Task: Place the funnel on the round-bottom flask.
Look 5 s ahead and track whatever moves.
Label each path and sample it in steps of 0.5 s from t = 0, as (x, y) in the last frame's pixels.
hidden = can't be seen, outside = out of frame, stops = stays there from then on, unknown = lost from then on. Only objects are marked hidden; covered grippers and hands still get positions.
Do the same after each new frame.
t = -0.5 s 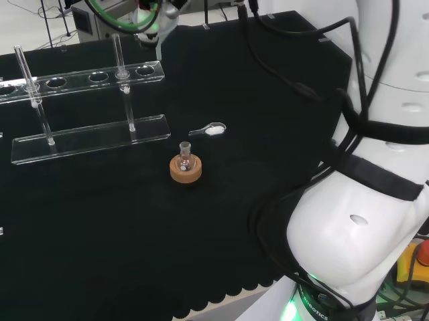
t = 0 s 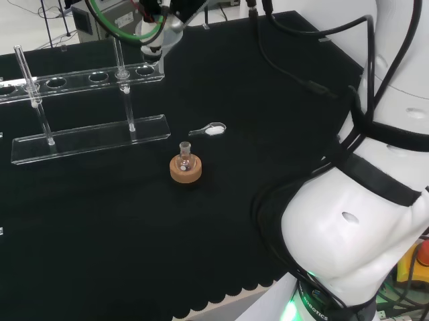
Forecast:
translucent plastic funnel: (160, 41) (162, 45) (165, 49) (172, 62) (185, 89) (182, 100) (182, 109) (182, 111) (182, 112) (182, 114) (180, 119)
robot's hand: (155, 40) (168, 77) (155, 56) (169, 61) (182, 95) (177, 105) (178, 119) (179, 120) (180, 116) (178, 117) (176, 118)

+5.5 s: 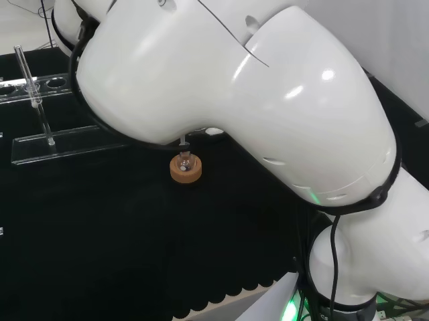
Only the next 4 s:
translucent plastic funnel: (182, 118) (187, 117) (186, 118) (188, 120) (190, 122) (187, 126) (185, 130) (184, 133) hidden
robot's hand: (178, 120) (182, 121) (179, 122) (181, 124) (180, 126) (183, 127) (186, 121) (172, 118) (179, 88)

